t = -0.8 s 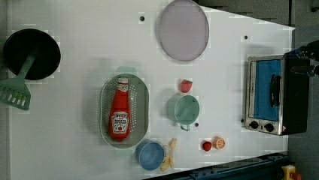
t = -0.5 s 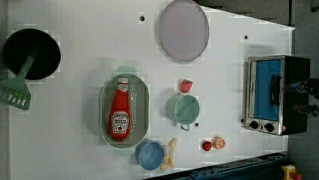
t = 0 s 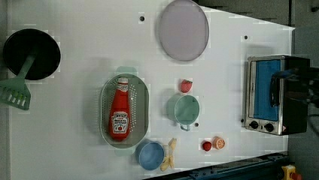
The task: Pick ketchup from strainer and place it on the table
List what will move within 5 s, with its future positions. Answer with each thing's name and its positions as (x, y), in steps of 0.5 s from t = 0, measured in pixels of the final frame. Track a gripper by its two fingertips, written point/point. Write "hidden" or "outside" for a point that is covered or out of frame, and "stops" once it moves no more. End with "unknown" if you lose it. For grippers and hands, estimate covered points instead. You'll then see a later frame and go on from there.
red ketchup bottle: (120, 111) (120, 111) (120, 111) (120, 111) (121, 112) (124, 113) (127, 114) (140, 105) (165, 82) (213, 59) (248, 56)
black robot gripper: (274, 75)/(282, 95) (200, 95)/(207, 107) (143, 114)/(149, 121) (123, 124)/(130, 130) (120, 125)/(130, 129) (119, 126)/(132, 129) (118, 127)/(133, 128) (129, 115)/(146, 119) (153, 90)/(168, 99) (203, 63)/(218, 76) (239, 59)/(254, 71)

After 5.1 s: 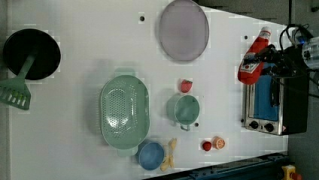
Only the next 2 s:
red ketchup bottle: (254, 58) (230, 74) (211, 86) (203, 89) (202, 88)
black robot gripper: (245, 61)/(261, 72) (221, 77)/(236, 86) (206, 87)/(221, 96) (229, 76)/(245, 88) (256, 62)/(273, 77)

